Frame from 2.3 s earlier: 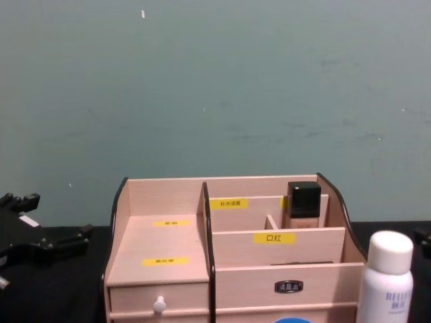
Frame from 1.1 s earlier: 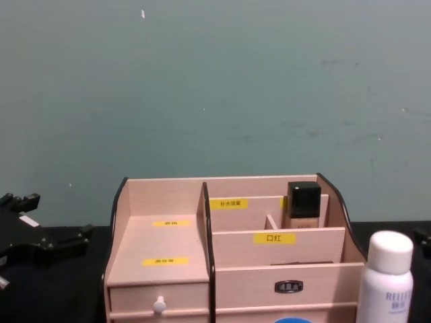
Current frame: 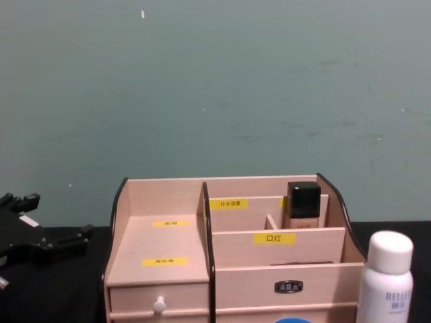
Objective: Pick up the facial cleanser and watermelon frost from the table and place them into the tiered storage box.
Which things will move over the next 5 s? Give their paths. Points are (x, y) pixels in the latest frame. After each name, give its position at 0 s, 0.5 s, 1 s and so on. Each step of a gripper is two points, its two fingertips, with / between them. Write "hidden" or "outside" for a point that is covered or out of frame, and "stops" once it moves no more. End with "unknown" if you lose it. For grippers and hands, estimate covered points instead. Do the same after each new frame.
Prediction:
robot's right gripper: outside outside outside (391, 258)/outside (380, 283)/(421, 244) (380, 295)/(420, 259) (371, 295)/(411, 262) (361, 295)/(400, 264) (359, 294)/(397, 263) (365, 288)/(390, 268) (365, 288)/(390, 268)

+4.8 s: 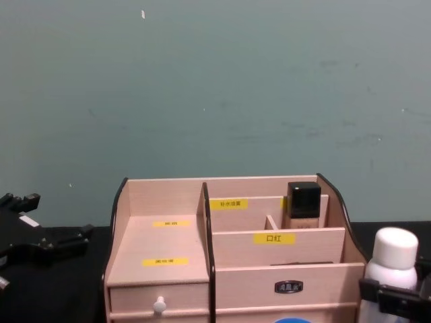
white spray bottle: (387, 301) (376, 291) (360, 250) (319, 180) (276, 161) (258, 162) (251, 162) (248, 164) (248, 166) (250, 166) (253, 165)
robot's right gripper: (366, 288)/(390, 268) (355, 274)/(379, 256) (337, 233)/(359, 212) (296, 164)/(318, 145) (250, 142)/(272, 126) (238, 147)/(260, 132) (231, 148)/(253, 133) (228, 150)/(250, 134) (228, 154)/(250, 139) (233, 154)/(255, 139) (234, 152)/(256, 137)

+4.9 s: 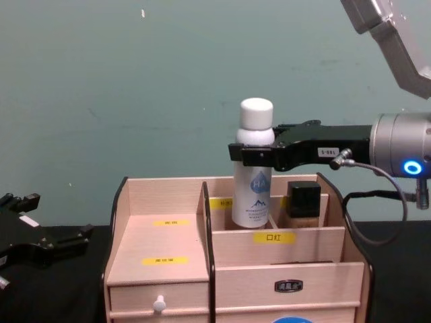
white spray bottle: (253, 164) (253, 173) (250, 192) (248, 202) (246, 209) stops
robot's right gripper: (235, 151)/(256, 136) (235, 159)/(256, 145) (231, 179)/(252, 164) (231, 187)/(252, 172) (226, 190)/(258, 168) (243, 186)/(277, 158) (281, 233)/(317, 198) outside/(346, 297) outside/(345, 322) outside/(330, 319) outside/(327, 315)

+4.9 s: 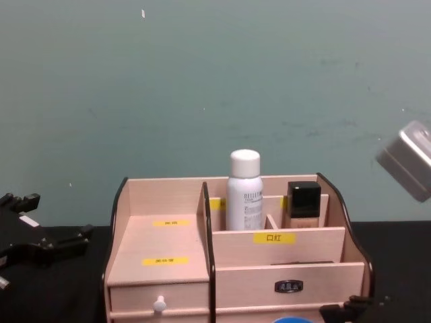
clear cream jar with blue lid: (291, 322) (291, 322) (291, 322) (291, 322) (291, 322) (291, 322) (282, 322) (225, 300) (172, 238) (169, 228) (168, 224)
robot's right gripper: outside/(326, 316) outside/(324, 316) outside/(320, 317) outside/(318, 322) outside outside outside/(305, 315) (215, 302)/(243, 265) (161, 237)/(190, 206) (158, 224)/(187, 197) (157, 222)/(185, 195)

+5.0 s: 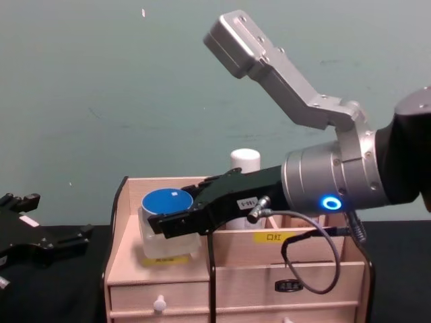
clear cream jar with blue lid: (168, 224) (172, 225) (173, 233) stops
robot's right gripper: (157, 222)/(185, 195) (161, 223)/(189, 197) (158, 226)/(192, 195) (156, 218)/(196, 183) (182, 172)/(226, 136) (243, 156)/(288, 122) (232, 159)/(277, 125) (240, 154)/(285, 123) (269, 147)/(315, 118) (313, 128)/(363, 103) (358, 125)/(411, 102)

